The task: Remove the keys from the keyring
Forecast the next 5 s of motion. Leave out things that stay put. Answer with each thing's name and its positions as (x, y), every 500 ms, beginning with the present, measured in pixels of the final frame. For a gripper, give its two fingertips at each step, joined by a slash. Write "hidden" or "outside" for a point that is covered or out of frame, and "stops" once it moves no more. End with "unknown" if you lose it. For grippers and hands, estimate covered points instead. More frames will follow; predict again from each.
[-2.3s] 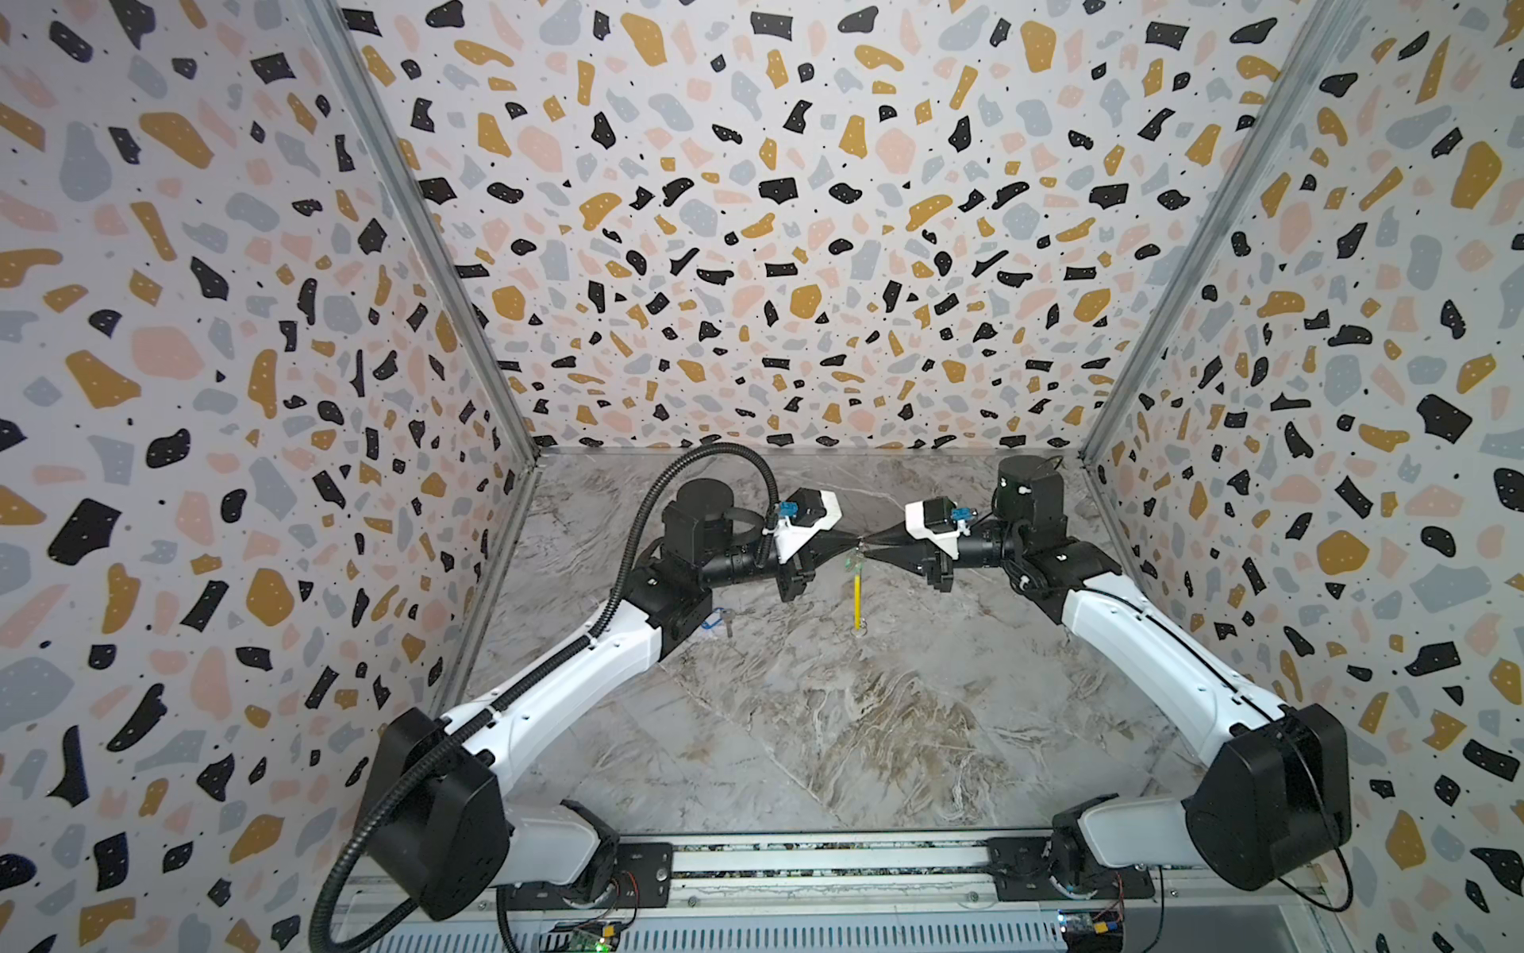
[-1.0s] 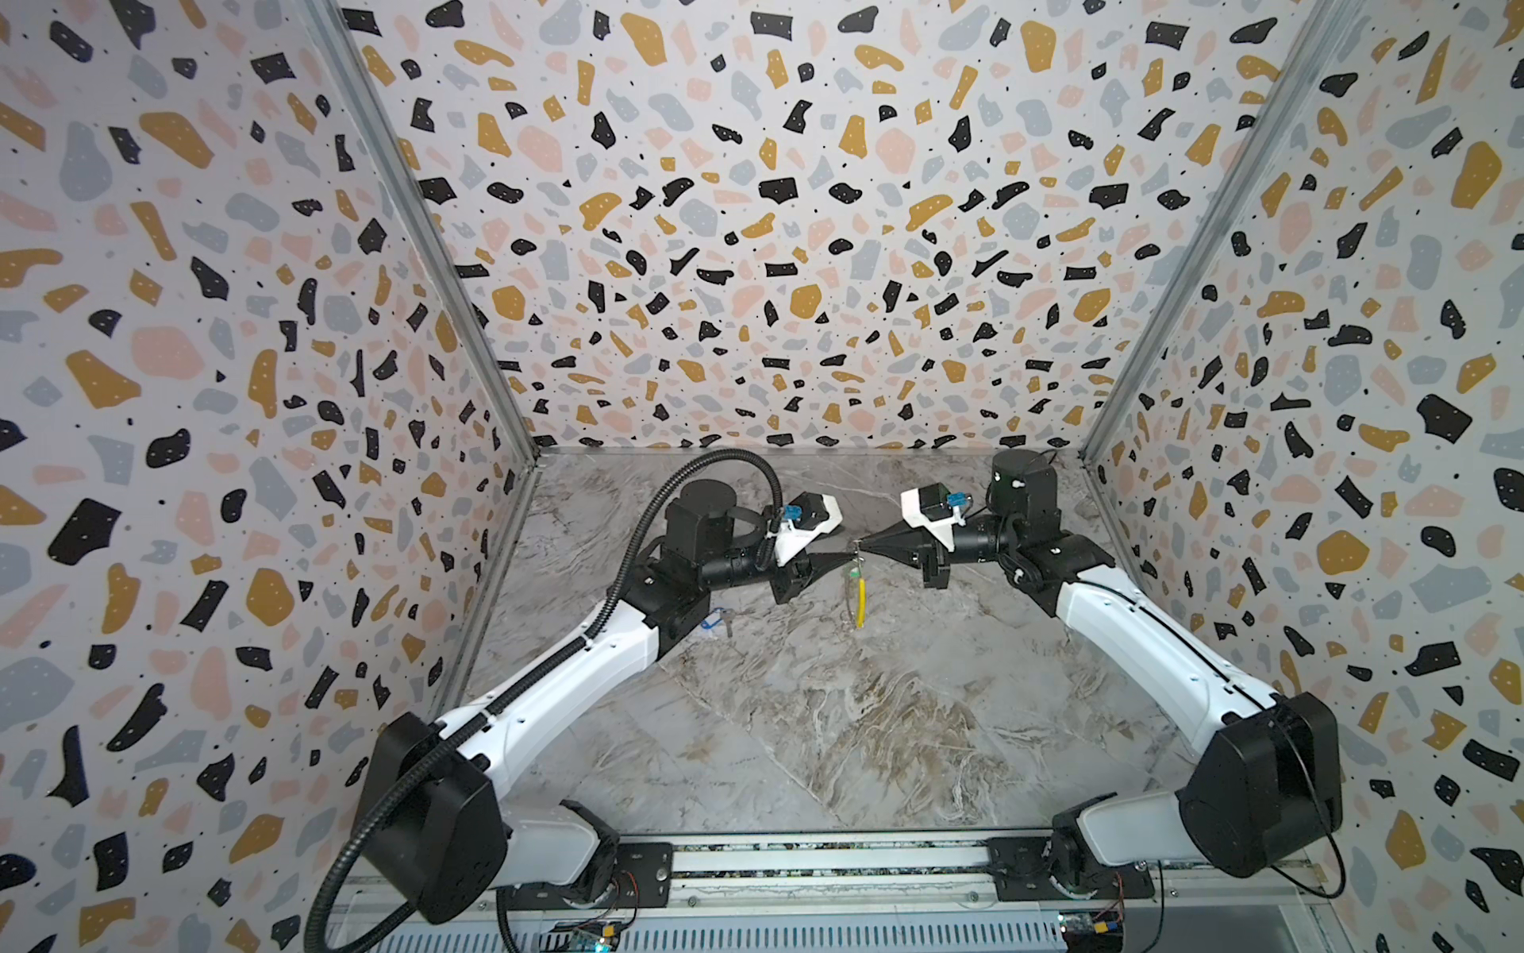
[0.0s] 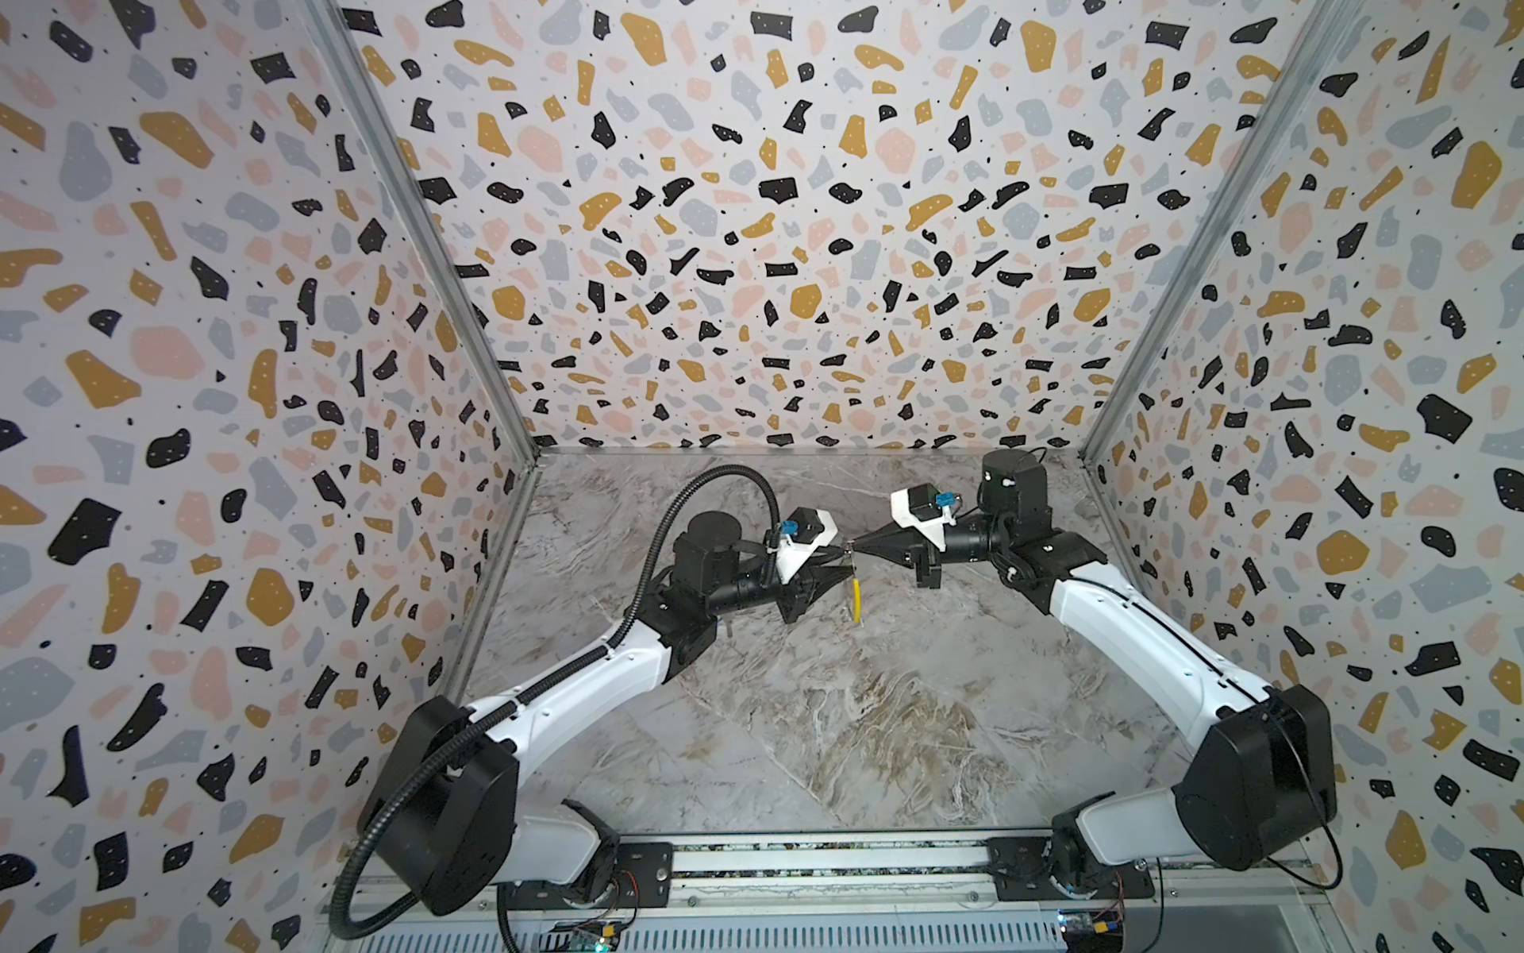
robot's left gripper: (844, 553)/(853, 569) (850, 562)/(851, 562) (835, 556)/(835, 556) stops

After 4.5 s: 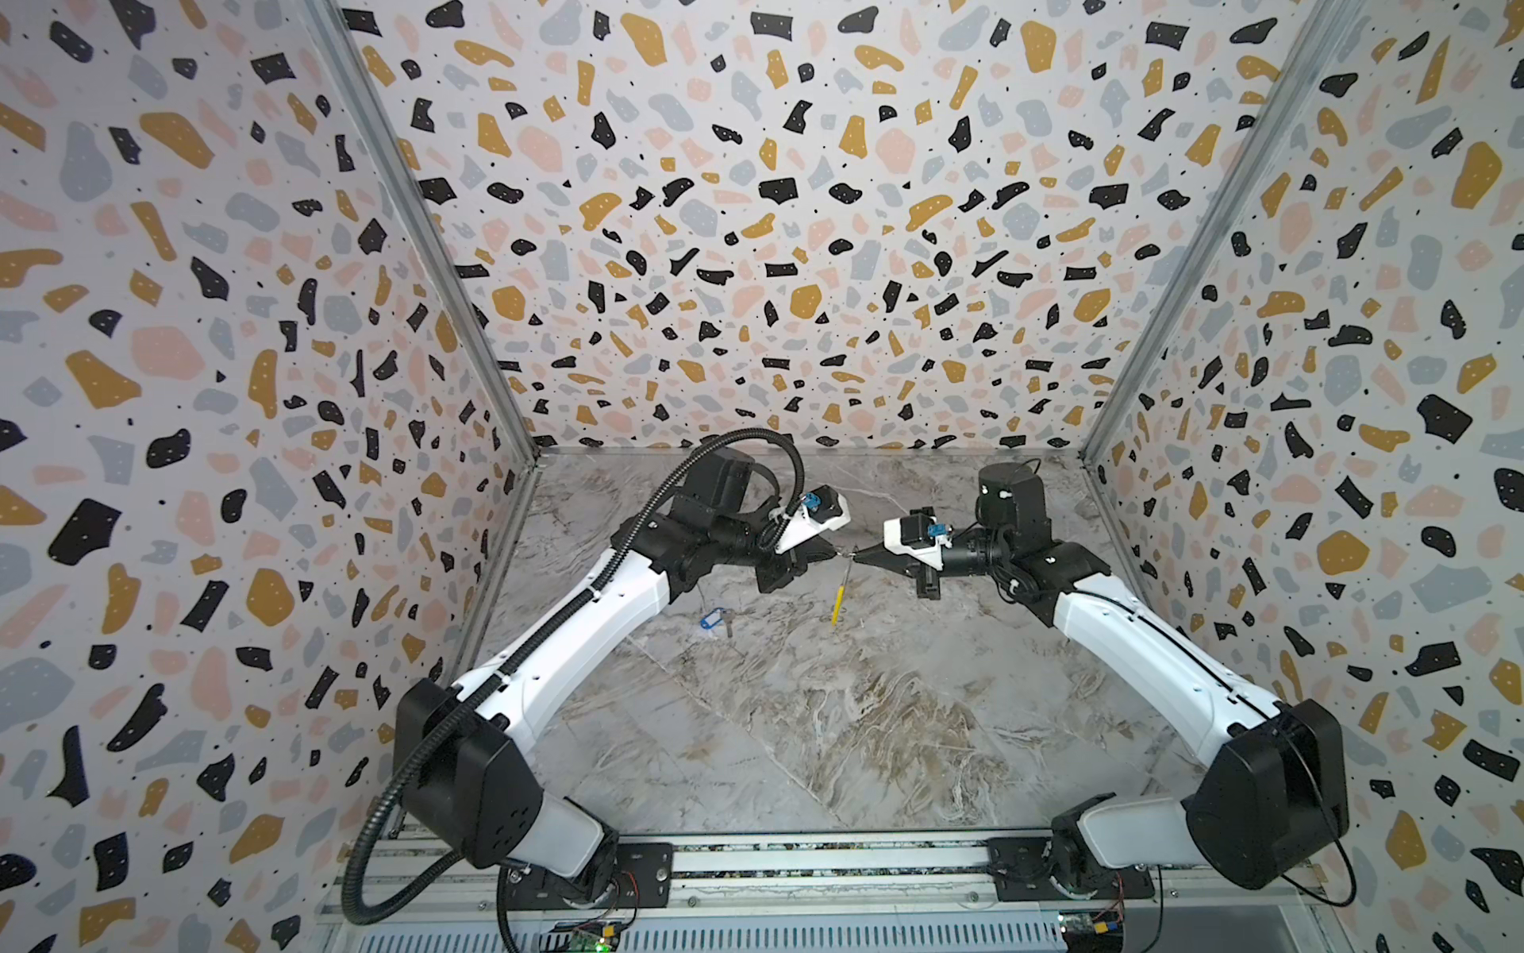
robot's left gripper: (830, 549)/(830, 550) (836, 547)/(836, 547) (823, 533)/(829, 554) (832, 527)/(838, 545) (827, 535)/(838, 563) (841, 539)/(846, 549) (846, 550)/(846, 551) (838, 541)/(843, 554) (855, 522)/(859, 534) (863, 530)/(866, 540) (865, 537)/(865, 537)
robot's right gripper: (854, 557)/(854, 557) (856, 548)/(856, 547) (854, 544)/(854, 544) (856, 544)/(856, 544) (858, 543)/(858, 543) (859, 543)/(858, 543) (871, 539)/(871, 538) (875, 532)/(875, 532) (874, 535)/(874, 535) stops

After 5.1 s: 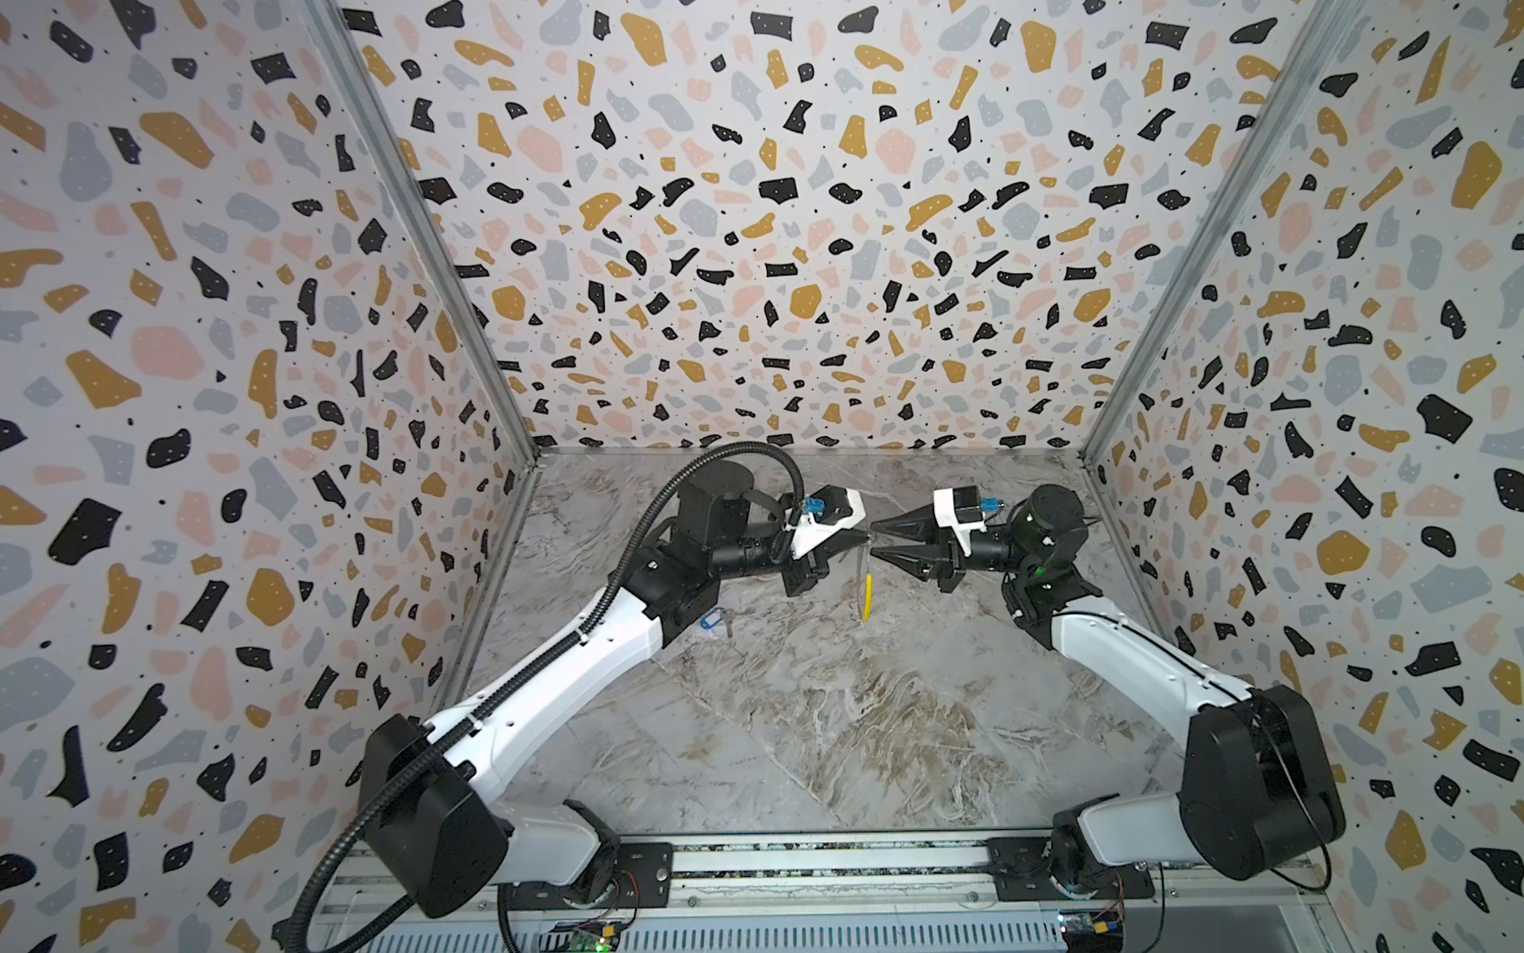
robot's left gripper: (863, 535)/(864, 536) (858, 525)/(858, 525) (857, 542)/(857, 542) (854, 539)/(856, 546) (812, 523)/(825, 550) (835, 536)/(844, 554) (839, 541)/(839, 542) (836, 527)/(837, 528) (800, 516)/(810, 529) (834, 519)/(841, 532) (840, 529)/(841, 530)
robot's right gripper: (874, 549)/(874, 527) (871, 541)/(874, 516) (860, 549)/(860, 536) (859, 545)/(859, 545) (858, 546)/(858, 545) (857, 545)/(857, 545) (858, 533)/(858, 533) (856, 518)/(856, 518) (854, 522)/(854, 522) stops

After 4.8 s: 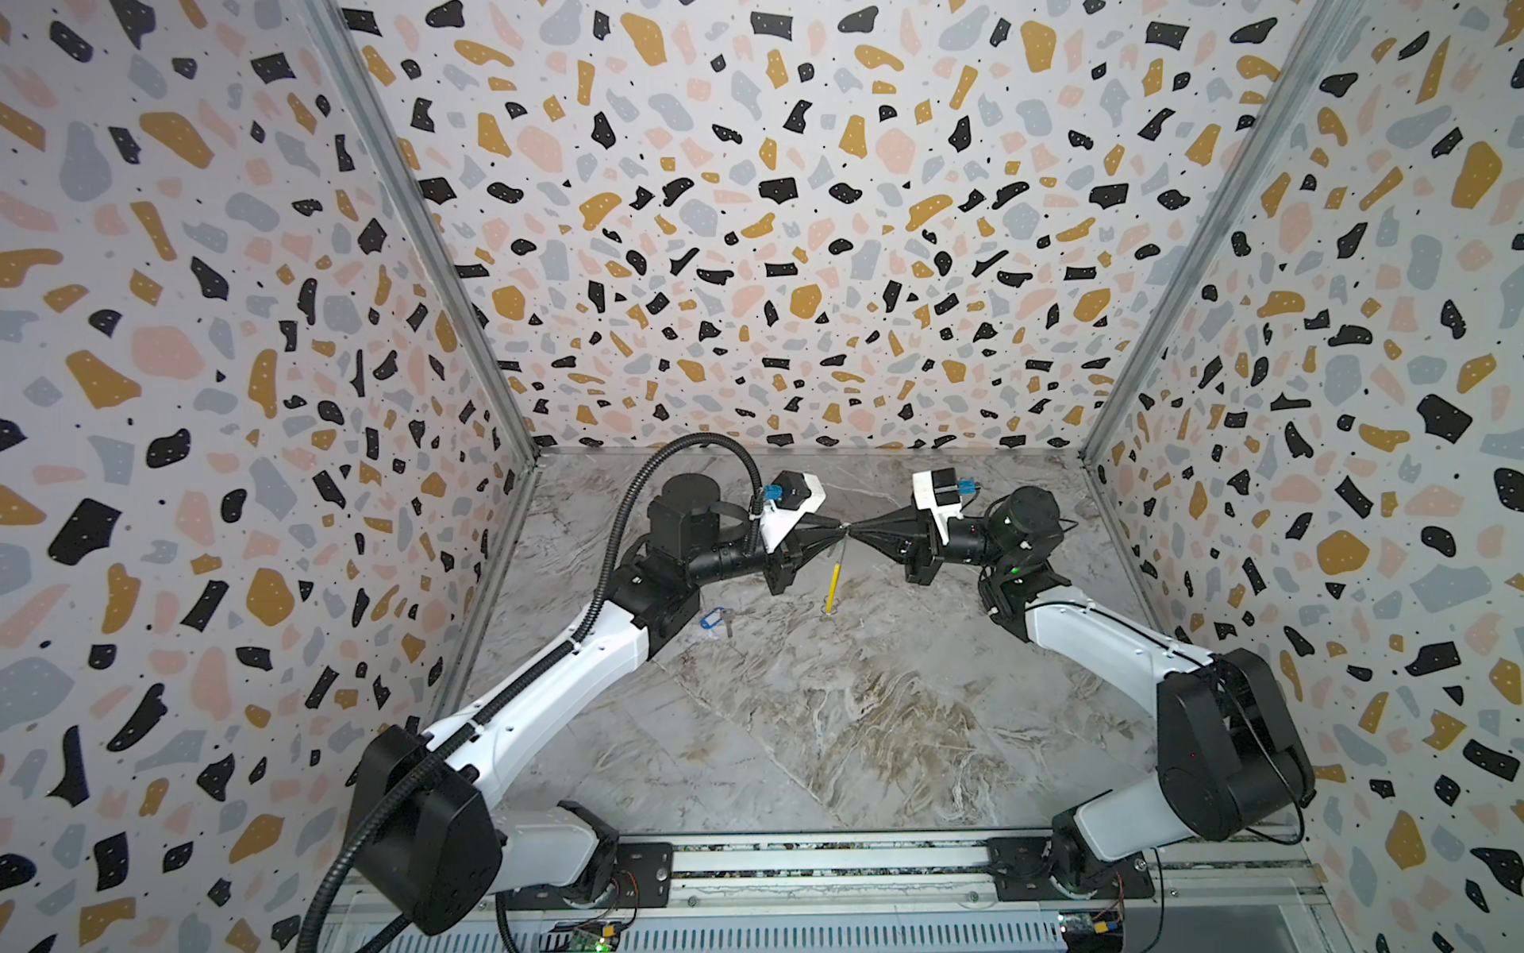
robot's left gripper: (838, 524)/(842, 533) (840, 525)/(841, 525) (843, 536)/(843, 536) (838, 551)/(838, 551) (838, 548)/(838, 548) (795, 522)/(809, 554) (814, 531)/(829, 560) (834, 553)/(834, 554) (827, 548)/(828, 549) (841, 537)/(842, 538) (833, 526)/(834, 527)

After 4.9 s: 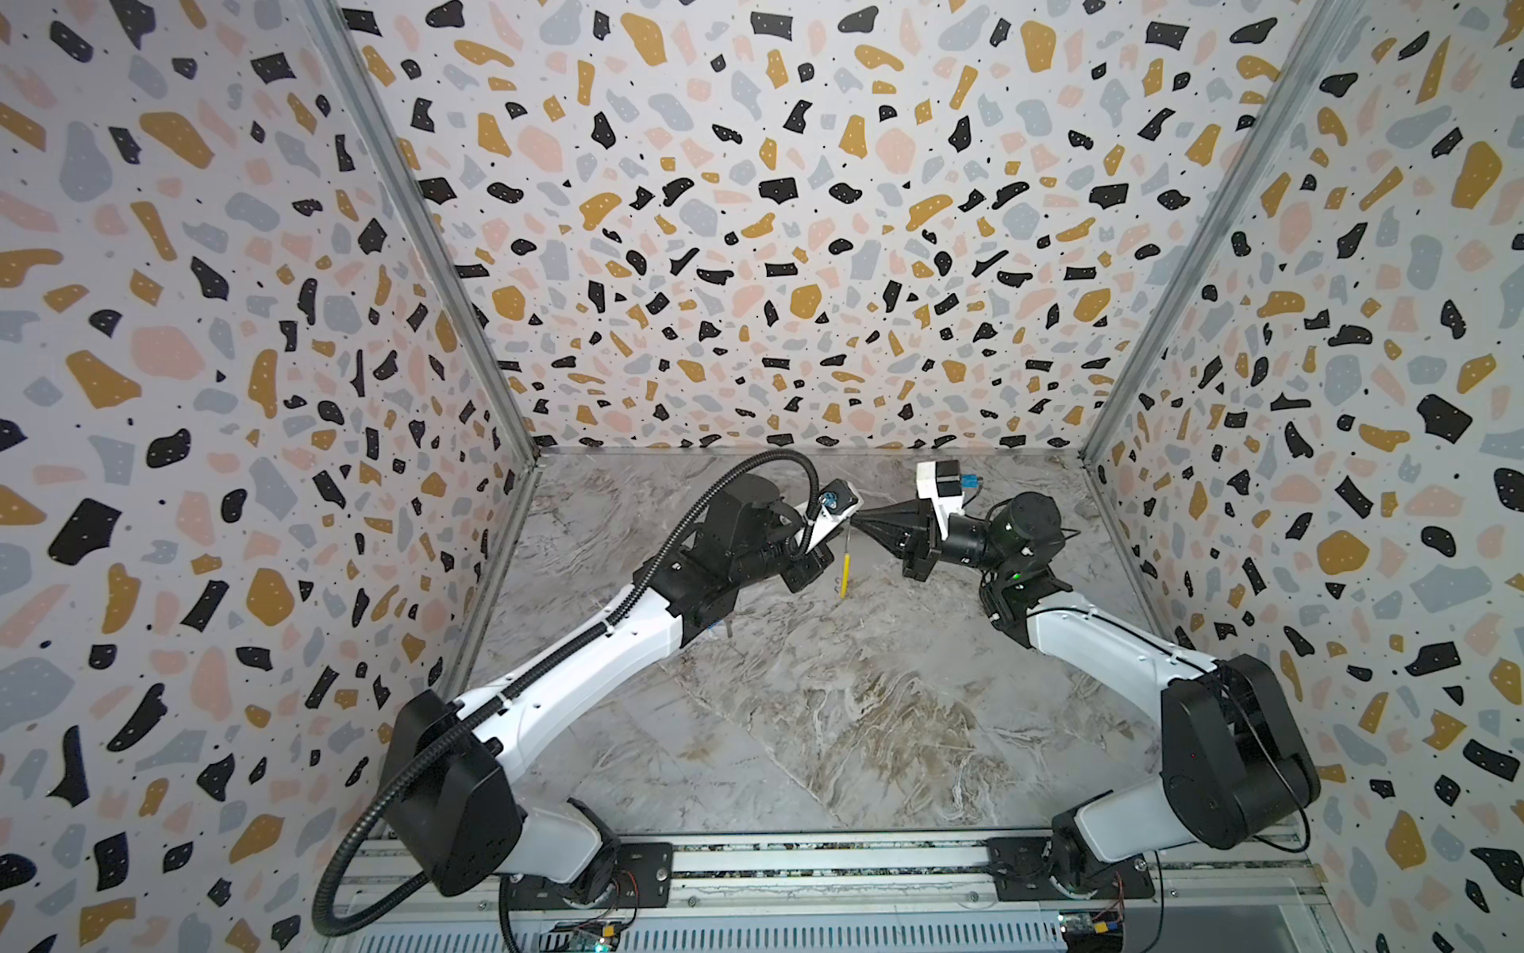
robot's right gripper: (853, 518)/(853, 518) (854, 509)/(854, 509) (849, 522)/(849, 522) (847, 529)/(847, 529) (848, 534)/(848, 534) (847, 538)/(847, 538) (853, 521)/(857, 498) (843, 545)/(844, 529) (837, 545)/(838, 533) stops

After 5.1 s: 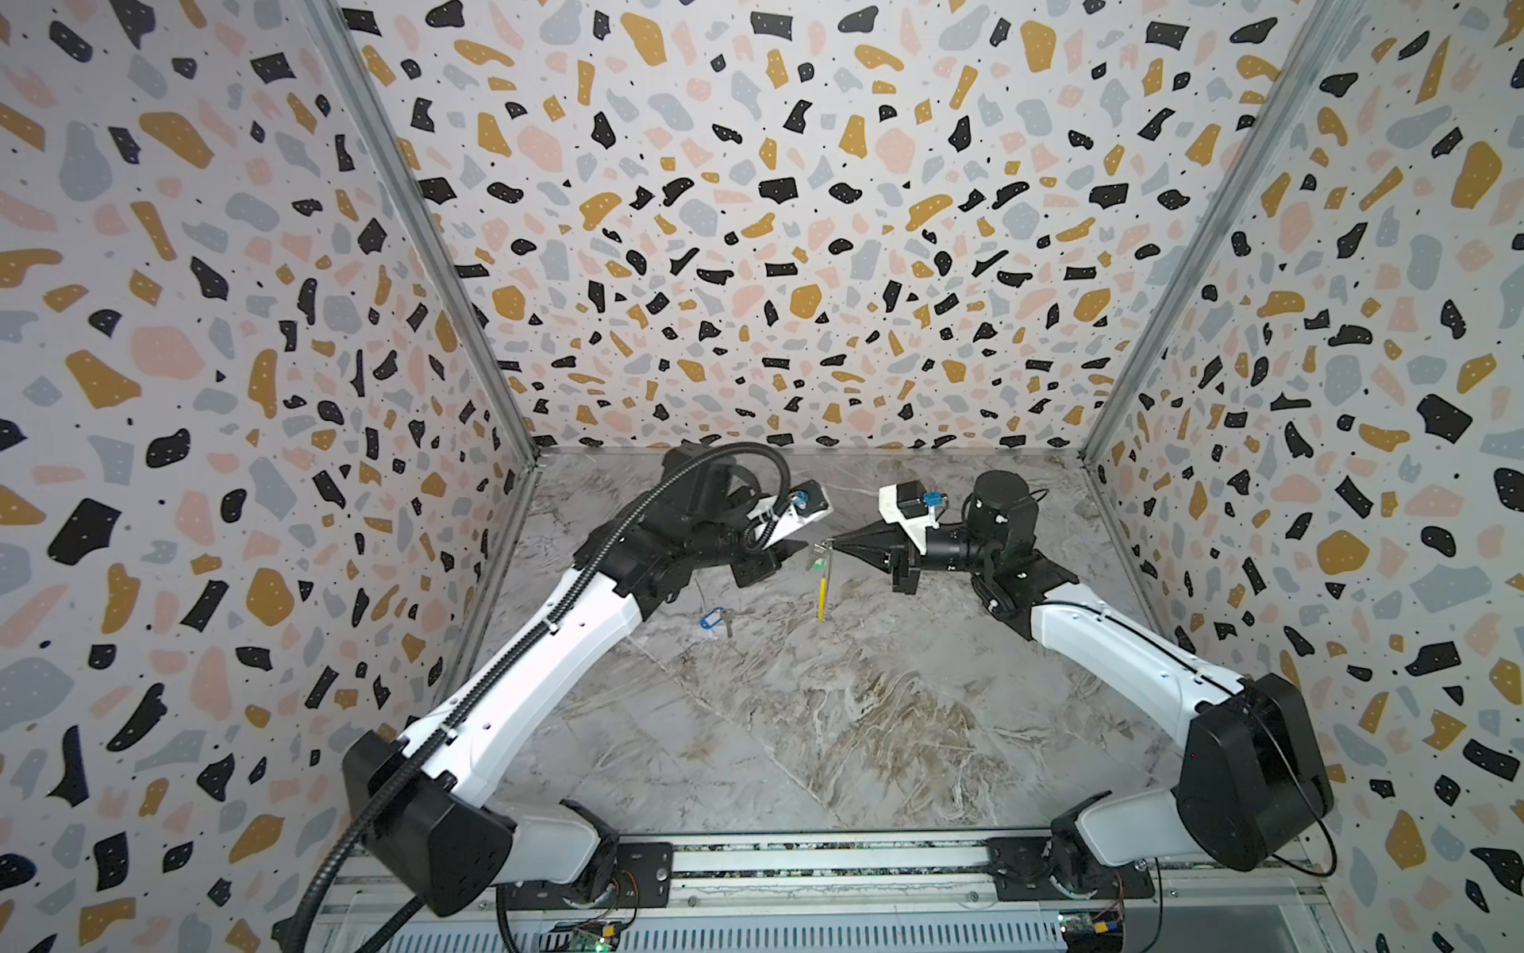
robot's left gripper: (795, 520)/(804, 544) (805, 523)/(821, 553) (819, 532)/(828, 553) (834, 549)/(835, 551) (846, 543)/(847, 544) (811, 538)/(822, 560) (816, 523)/(825, 541) (826, 527)/(833, 543) (830, 529)/(835, 540) (831, 534)/(833, 540) (836, 542)/(836, 543)

